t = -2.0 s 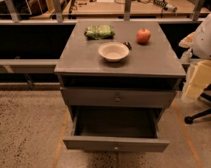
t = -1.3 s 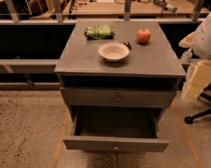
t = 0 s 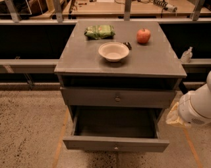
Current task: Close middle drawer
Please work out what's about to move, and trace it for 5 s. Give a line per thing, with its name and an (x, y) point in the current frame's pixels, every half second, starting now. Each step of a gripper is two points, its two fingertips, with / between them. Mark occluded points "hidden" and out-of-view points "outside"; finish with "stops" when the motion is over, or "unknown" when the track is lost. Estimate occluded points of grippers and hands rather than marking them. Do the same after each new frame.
robot gripper: (167, 119)/(167, 122) (164, 122)/(164, 125) (156, 128)/(156, 131) (146, 135)/(146, 138) (141, 135)/(140, 138) (140, 137)/(139, 140) (137, 141)/(136, 144) (133, 143)/(133, 146) (130, 145)/(129, 147) (127, 146)/(126, 148) (126, 144)/(125, 147)

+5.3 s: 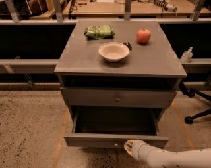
gray drawer with round knob: (116, 127) (116, 126) (116, 125) (116, 124) (116, 124) (116, 124) (116, 123) (116, 123) (116, 121) (116, 120) (116, 119)
robot gripper: (125, 143)/(125, 146) (125, 141)/(124, 143) (125, 139)/(124, 141) (124, 136)/(123, 139) (124, 136)/(123, 138) (124, 135)/(123, 137) (124, 134)/(123, 137) (125, 133)/(124, 135) (127, 130)/(126, 132) (128, 128)/(127, 130) (129, 126)/(128, 128)

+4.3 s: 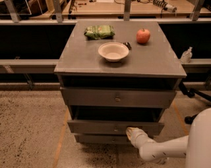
robot gripper: (128, 129)/(126, 131) (129, 127)/(127, 129) (130, 125)/(128, 127) (130, 124)/(129, 126) (130, 121)/(129, 124) (131, 122)/(130, 124) (133, 123)/(132, 125) (134, 124)/(133, 127) (134, 125)/(133, 128) (135, 124)/(132, 133) (138, 124)/(135, 133)

